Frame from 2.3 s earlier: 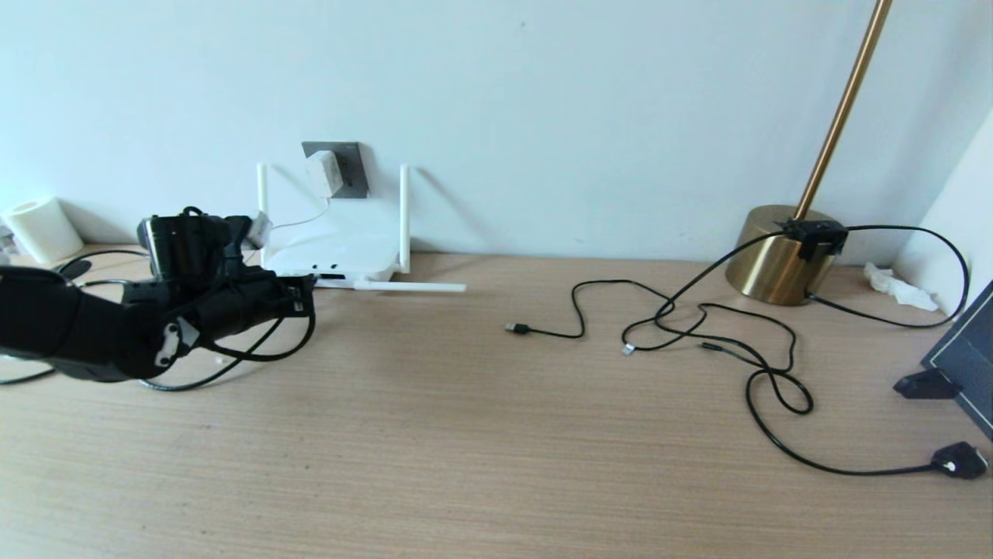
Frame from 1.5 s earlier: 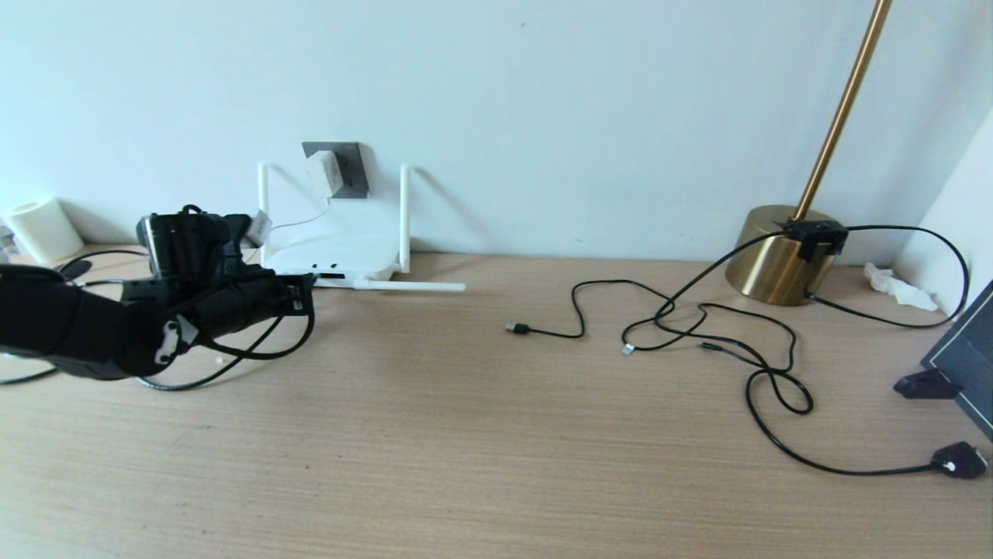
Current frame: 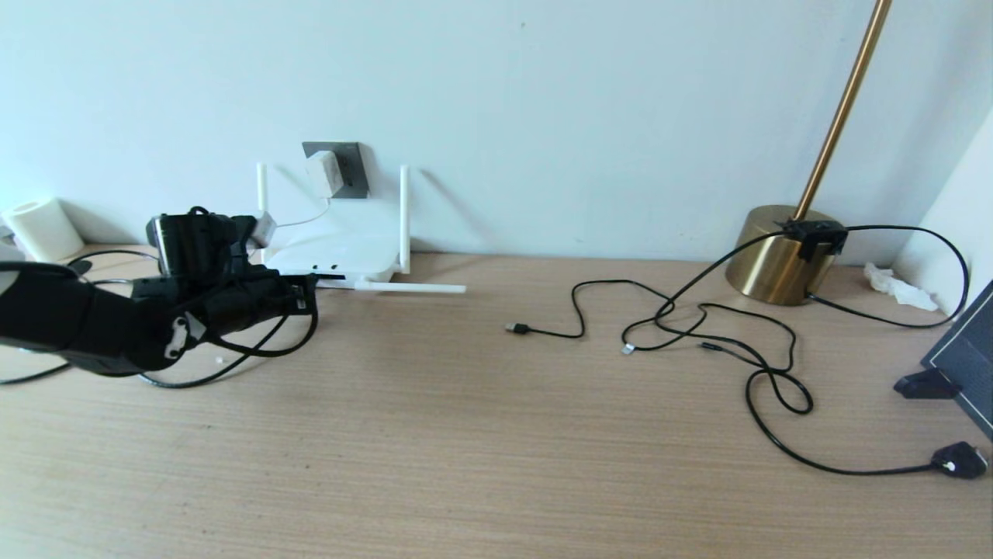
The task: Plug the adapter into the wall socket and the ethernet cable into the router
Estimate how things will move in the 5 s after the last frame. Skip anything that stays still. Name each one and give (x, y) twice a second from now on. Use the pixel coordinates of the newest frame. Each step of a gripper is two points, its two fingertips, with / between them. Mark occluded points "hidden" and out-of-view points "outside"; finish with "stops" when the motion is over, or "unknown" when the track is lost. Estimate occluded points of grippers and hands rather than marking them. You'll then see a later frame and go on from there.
robot's left gripper: (300, 286)/(304, 286) (300, 284)/(304, 284) (300, 280)/(304, 280) (300, 278)/(304, 278) (301, 278)/(304, 278) (302, 281)/(305, 281) (302, 282)/(308, 282) (286, 283)/(328, 284) (272, 278)/(330, 281) (249, 255)/(297, 258) (129, 384)/(132, 384)

